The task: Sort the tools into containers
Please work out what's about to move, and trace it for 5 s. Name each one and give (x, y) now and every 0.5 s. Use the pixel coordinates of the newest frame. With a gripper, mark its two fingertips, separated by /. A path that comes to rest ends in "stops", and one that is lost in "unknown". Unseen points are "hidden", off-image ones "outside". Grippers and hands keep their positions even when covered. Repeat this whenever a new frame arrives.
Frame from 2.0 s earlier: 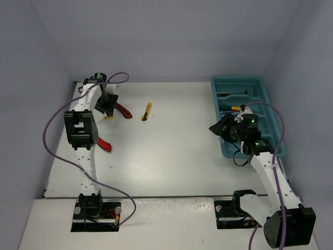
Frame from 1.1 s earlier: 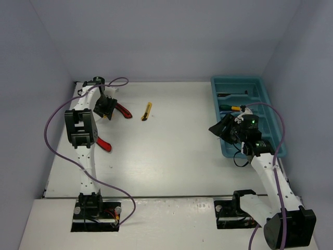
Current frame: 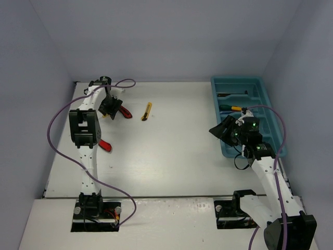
yellow T-handle hex key: (101, 117) (101, 117) (101, 117) (107, 118) (129, 99) (154, 112) (163, 116) (165, 116) (165, 117) (175, 118) (227, 117)
robot's left gripper: (108, 116)/(114, 119) (106, 113)/(112, 116) (104, 116)/(110, 118) (111, 117)/(111, 118) (125, 86)/(126, 87) (162, 98)/(163, 99) (166, 103)/(167, 103) (168, 101)/(169, 102) (171, 102)/(172, 102) (170, 102)/(177, 103) (149, 109)/(161, 112)
robot's right gripper: (210, 131)/(216, 135) (210, 133)/(216, 137) (208, 134)/(214, 139) (208, 134)/(214, 138) (202, 113)/(208, 116) (172, 95)/(180, 96) (172, 91)/(178, 92) (171, 91)/(176, 92) (171, 94)/(173, 94) (181, 97)/(182, 97) (241, 104)/(242, 105)

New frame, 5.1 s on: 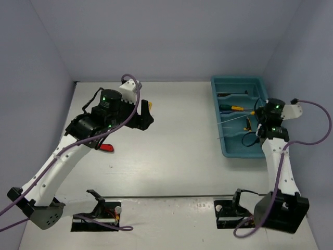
yellow T-handle hex key: (243, 116) (249, 124) (251, 130) stops
red utility knife: (101, 147) (101, 147) (101, 147) (101, 147) (101, 147) (102, 146) (115, 139) (147, 120) (163, 110) (166, 109) (231, 125)
robot's left gripper: (139, 114)/(152, 119) (124, 127)/(138, 131) (121, 125)/(138, 128) (95, 142)/(110, 133) (96, 152)/(108, 143) (100, 151)/(110, 142) (109, 146)/(113, 144) (149, 117)/(154, 117) (160, 113)/(165, 114) (160, 112)/(170, 115) (143, 120)/(158, 123)
robot's right gripper: (259, 110)/(260, 112) (266, 126)/(266, 127) (262, 109)/(267, 120) (206, 97)/(218, 100) (192, 117)/(204, 117) (194, 120)/(206, 120) (192, 120)/(203, 120) (174, 108)/(184, 107) (161, 101)/(170, 101) (165, 103)/(167, 103) (238, 119)/(240, 120)

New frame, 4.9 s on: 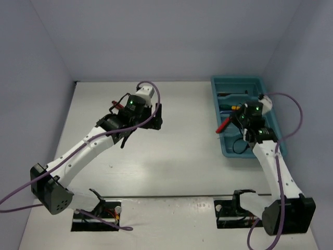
red utility knife: (228, 122) (248, 142) (253, 151) (252, 152) (252, 152) (252, 152) (252, 152) (252, 152) (252, 152) hidden (252, 152)
yellow utility knife: hidden (147, 111) (147, 111) (147, 111) (147, 112) (163, 113) (173, 112) (171, 110) (174, 110) (215, 122) (245, 146)
robot's left gripper: (145, 118)/(160, 121) (134, 125)/(150, 127) (135, 113)/(149, 116) (138, 113)/(148, 116) (145, 117)/(148, 117) (158, 119)/(160, 119) (170, 117)/(173, 118) (168, 115)/(170, 115) (169, 116)/(172, 117) (155, 121)/(165, 123) (123, 133)/(135, 132)
robot's right gripper: (231, 115)/(232, 117) (256, 139)/(257, 140) (252, 124)/(260, 134) (241, 111)/(251, 119) (234, 114)/(244, 121) (205, 102)/(217, 107) (176, 97)/(184, 99) (167, 97)/(177, 99) (172, 100)/(173, 100) (225, 113)/(225, 113) (253, 142)/(254, 143)

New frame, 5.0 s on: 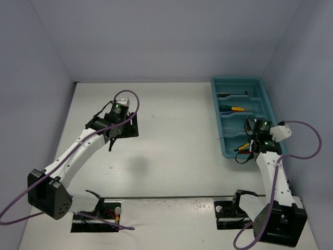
yellow utility knife: (245, 146) (238, 148) stops
red and black utility knife: hidden (122, 110) (124, 109) (125, 109) (131, 106) (157, 89) (164, 95) (179, 102) (229, 119) (246, 138) (244, 145)
robot's left gripper: (124, 134)/(136, 132) (116, 126)/(127, 123) (122, 117)/(131, 113) (125, 116)/(129, 114) (126, 118)/(128, 117) (157, 105)/(158, 105) (163, 111)/(164, 111) (164, 113)/(165, 114) (143, 120)/(154, 123) (117, 131)/(130, 133) (111, 133)/(125, 135)
robot's right gripper: (254, 141)/(255, 141) (249, 125)/(257, 137) (239, 114)/(250, 124) (231, 118)/(242, 127) (223, 112)/(234, 120) (183, 100)/(194, 101) (157, 96)/(168, 95) (161, 95)/(165, 94) (227, 107)/(231, 110) (251, 134)/(254, 138) (248, 128)/(258, 142)

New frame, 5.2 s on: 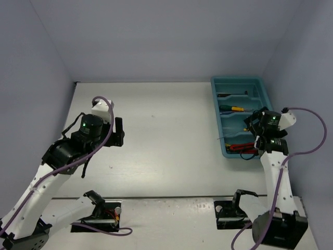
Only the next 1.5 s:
robot's left gripper: (108, 130)/(122, 132) (73, 125)/(94, 125) (44, 143)/(66, 139) (44, 146)/(66, 143)
robot's right gripper: (250, 120)/(261, 134) (268, 110)/(290, 119) (265, 138)/(290, 143) (267, 143)/(292, 149)

